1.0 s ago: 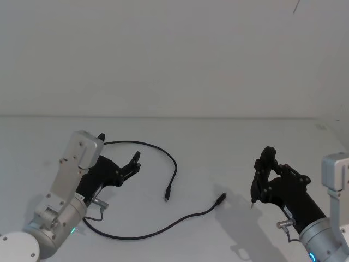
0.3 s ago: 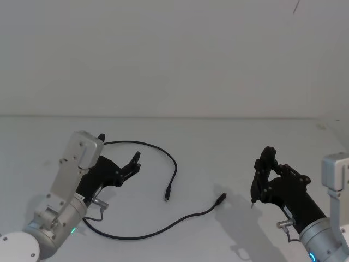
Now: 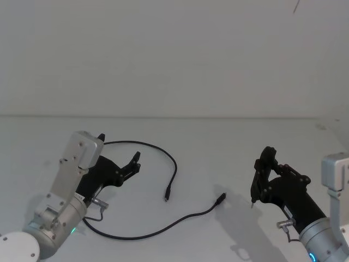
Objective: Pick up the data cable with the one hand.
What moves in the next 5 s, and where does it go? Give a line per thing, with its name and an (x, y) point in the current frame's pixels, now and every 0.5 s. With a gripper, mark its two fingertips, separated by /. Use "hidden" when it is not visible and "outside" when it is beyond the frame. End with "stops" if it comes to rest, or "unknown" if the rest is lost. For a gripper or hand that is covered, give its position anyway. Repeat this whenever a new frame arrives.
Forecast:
black test pen: (262, 175) (262, 175) (262, 175) (262, 173) (262, 172) (262, 172) (262, 174) (262, 175) (262, 175) (262, 174) (264, 163)
robot's left gripper: (104, 133)/(138, 152) (105, 133)/(139, 152) (123, 144)/(154, 166) (148, 170)/(175, 198) (166, 193)/(191, 222) (170, 198)/(194, 226) (176, 200)/(199, 226) (180, 202)/(202, 226) (186, 208)/(197, 220) (189, 213)/(191, 215) (190, 209)/(192, 211)
robot's right gripper: (259, 162)/(269, 160) (259, 162)/(269, 160) (259, 162)/(269, 160) (259, 162)/(269, 160) (259, 162)/(269, 160) (259, 162)/(269, 160) (259, 162)/(269, 160) (259, 162)/(269, 160) (259, 162)/(269, 160) (259, 162)/(269, 160) (262, 150)/(273, 148)

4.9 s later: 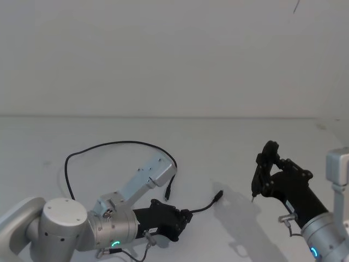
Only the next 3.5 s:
black data cable: (136, 189) (137, 183) (138, 181) (139, 179) (139, 179) (139, 179) stops
black test pen: (263, 169) (268, 140) (264, 130) (259, 124) (253, 124) (248, 124) stops
robot's left gripper: (190, 212)/(192, 214) (192, 198)/(194, 200) (194, 190)/(196, 192) (194, 188)/(196, 190) stops
robot's right gripper: (261, 156)/(271, 153) (267, 126)/(277, 124) (265, 113)/(276, 111) (256, 111)/(267, 109) (250, 111)/(260, 109) (247, 111)/(257, 109) (246, 113)/(256, 111) (245, 114)/(255, 112)

